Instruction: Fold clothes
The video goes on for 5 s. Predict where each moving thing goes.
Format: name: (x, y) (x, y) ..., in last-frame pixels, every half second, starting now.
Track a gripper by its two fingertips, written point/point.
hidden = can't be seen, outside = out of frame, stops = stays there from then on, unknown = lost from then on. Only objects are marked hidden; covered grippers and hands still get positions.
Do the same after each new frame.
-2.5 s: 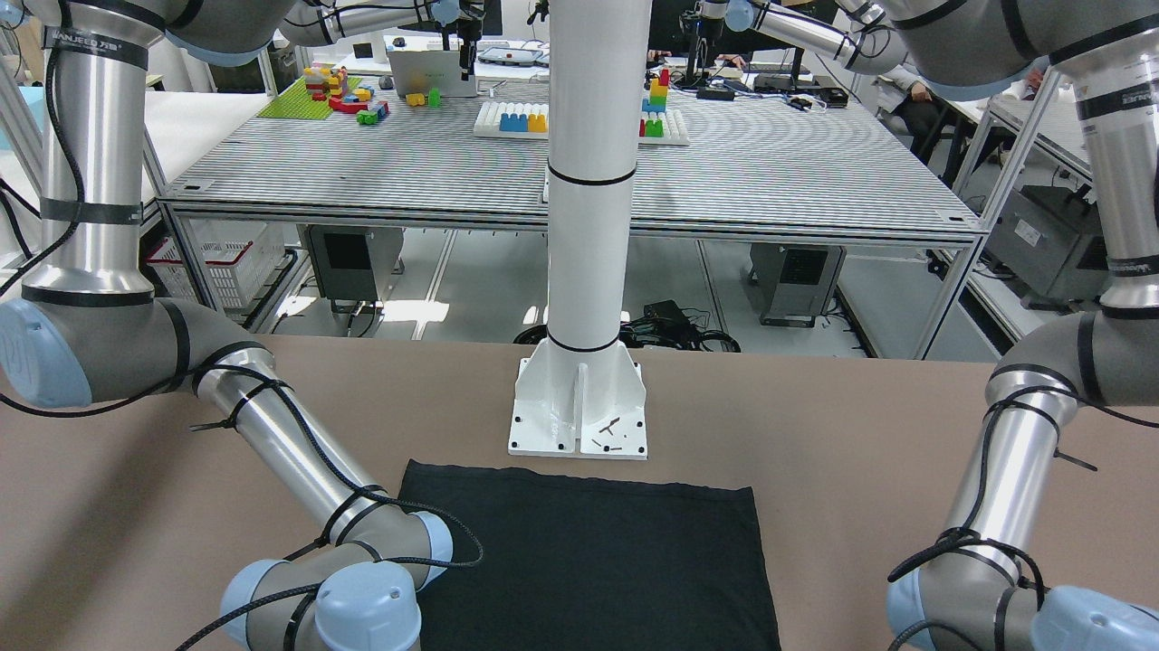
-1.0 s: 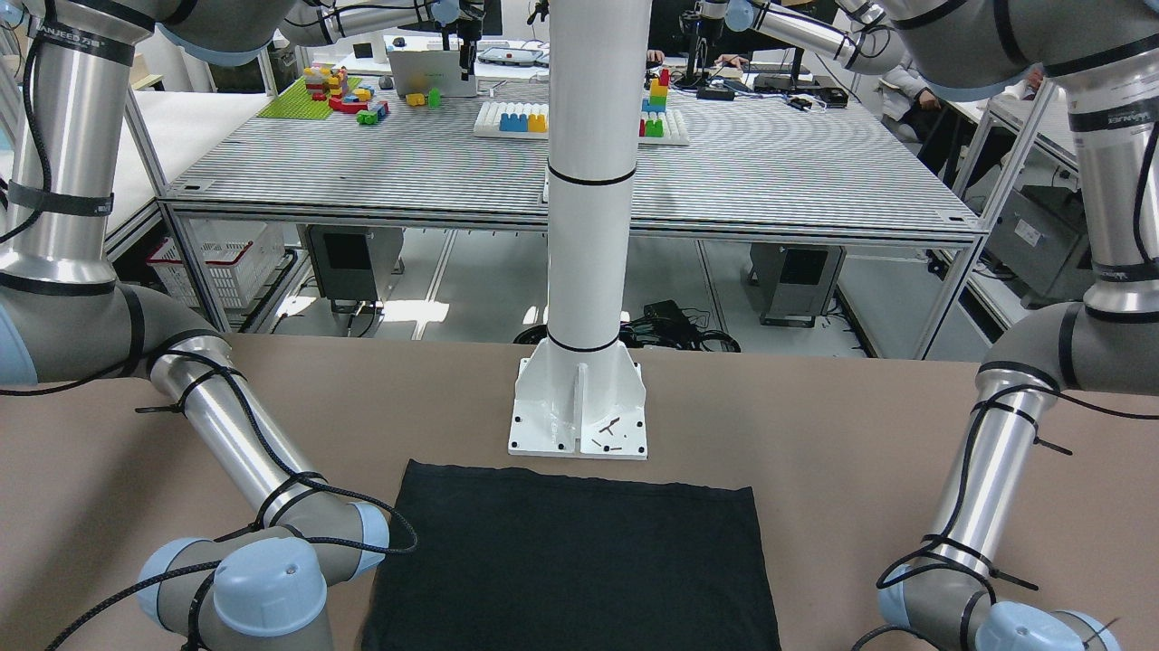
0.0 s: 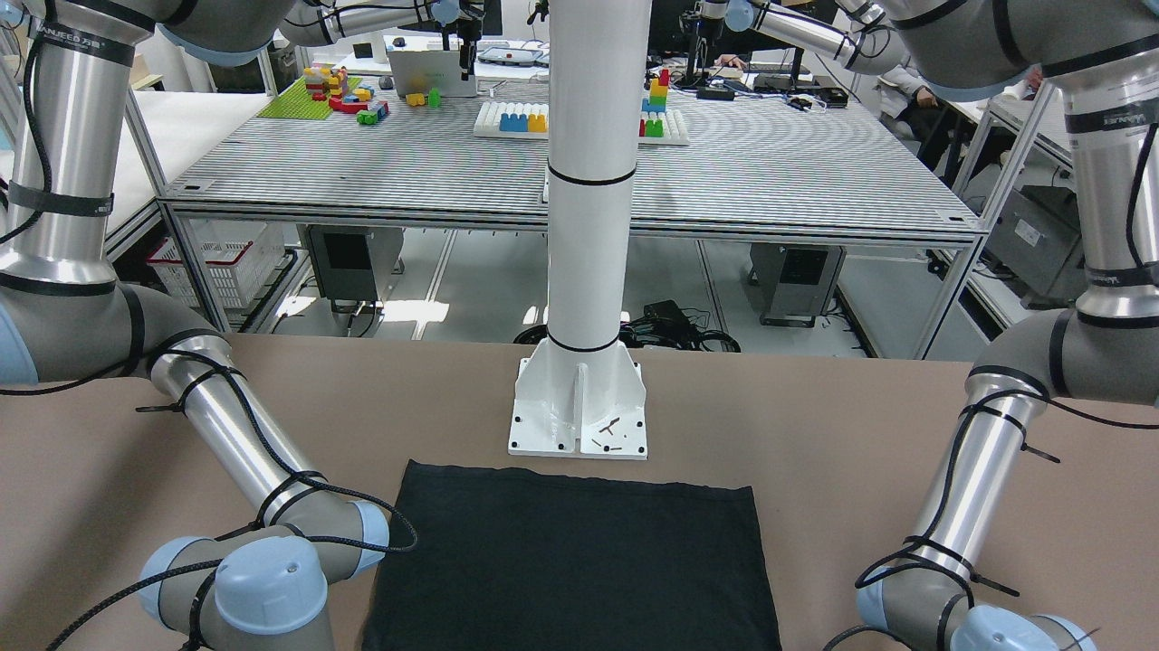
left gripper: outside outside outside outside outside (368, 646)/(293, 649) (355, 556)/(292, 565) (396, 484)/(343, 497) (421, 463)/(375, 476) (428, 466)/(387, 478) (435, 468)/(399, 479)
right gripper: outside outside outside outside outside outside (786, 629)/(847, 647) (814, 598)/(873, 617) (829, 585)/(887, 603) stops

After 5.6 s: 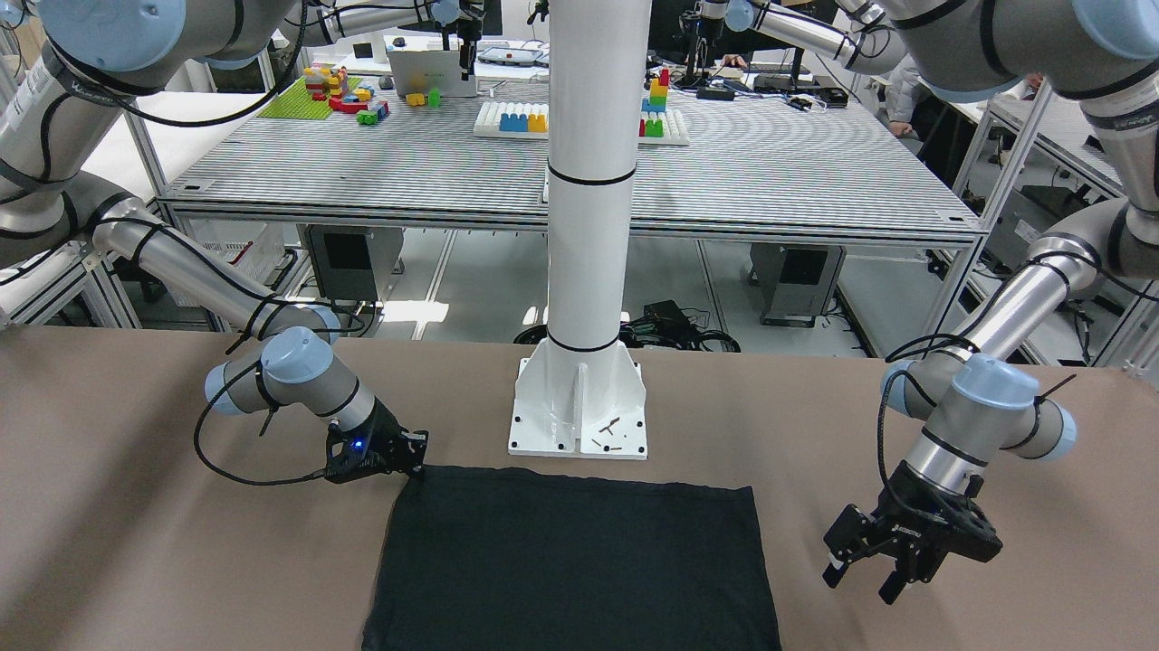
black T-shirt: (574, 568) (574, 568) (574, 568) (574, 568) (573, 567) (571, 566) (566, 546) (560, 521) (554, 507) (547, 522) (538, 570)
left gripper: (422, 474)/(417, 476) (428, 470)/(423, 472) (430, 471)/(425, 473) (428, 475)/(423, 476) (429, 474)/(423, 476) (432, 471)/(427, 473) (430, 416)/(426, 419) (426, 345)/(424, 350) (396, 360)/(394, 366) (360, 412)/(358, 419) (322, 494)/(318, 503)
right gripper: (829, 584)/(887, 600) (777, 532)/(828, 552) (739, 500)/(786, 518) (723, 490)/(767, 504) (728, 491)/(759, 501) (732, 484)/(743, 488) (728, 444)/(732, 448) (720, 394)/(722, 399) (721, 388)/(723, 395) (733, 436)/(736, 444) (758, 547)/(762, 555)

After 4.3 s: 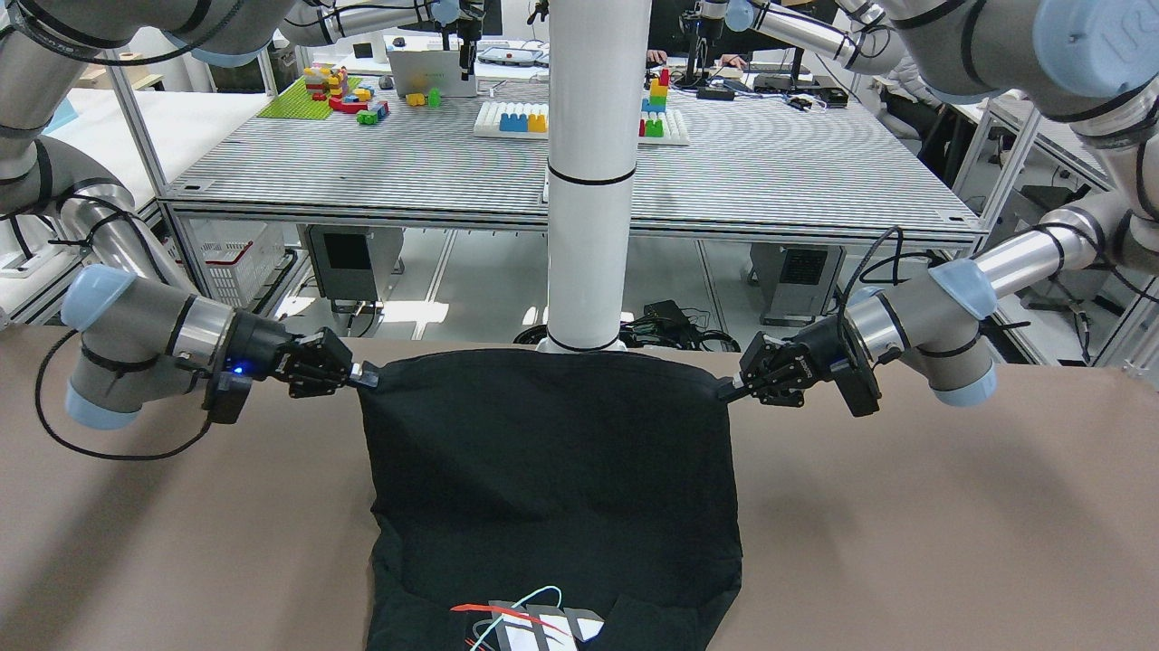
black T-shirt: (551, 501) (542, 549) (533, 595) (526, 615) (534, 619) stops
left gripper: (377, 376)/(375, 383) (339, 459)/(335, 467) (300, 540)/(295, 549) (263, 607)/(254, 615) (242, 641)/(231, 643) (230, 649)/(219, 649) outside outside outside outside outside
right gripper: (723, 389)/(724, 396) (747, 499)/(751, 507) (770, 604)/(776, 612) (777, 649)/(784, 649) outside outside outside outside outside outside outside

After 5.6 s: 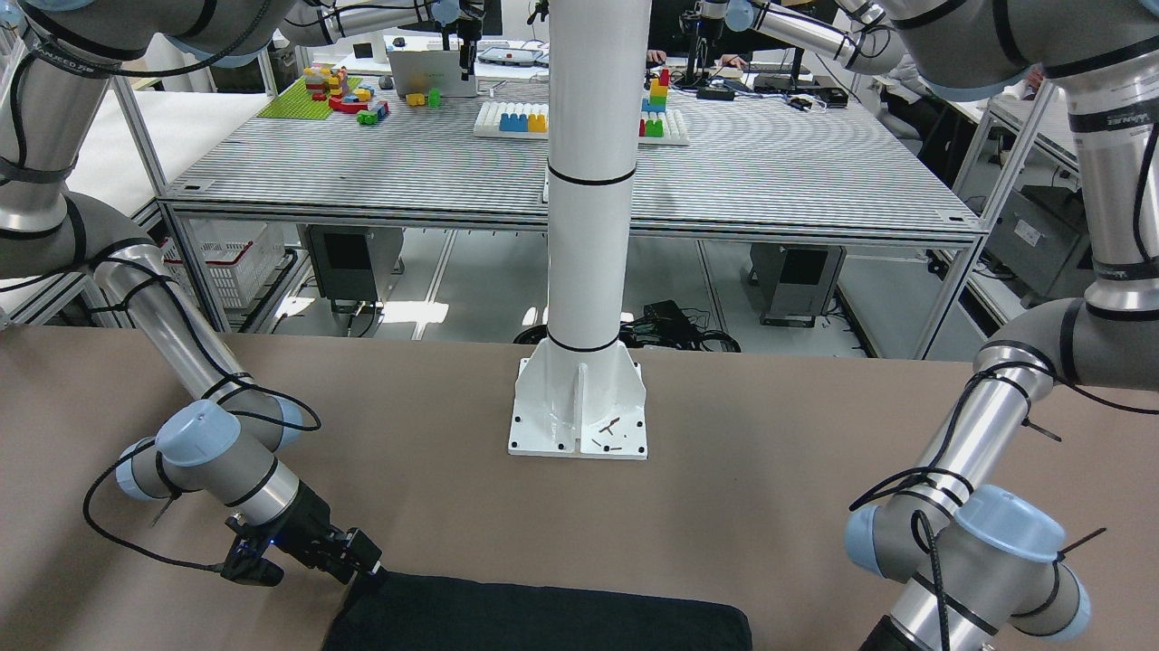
black T-shirt: (534, 622) (534, 622) (530, 609) (522, 585) stops
left gripper: (382, 575)/(353, 584) (382, 570)/(370, 575) (414, 528)/(409, 532) (469, 459)/(465, 464) (479, 447)/(461, 456) (467, 463)/(427, 477) (443, 489)/(398, 501) (419, 515)/(368, 524) (398, 537)/(342, 545) stops
right gripper: outside outside outside outside outside outside outside outside (731, 623)/(766, 632) (735, 633)/(754, 639) (739, 640)/(744, 644)

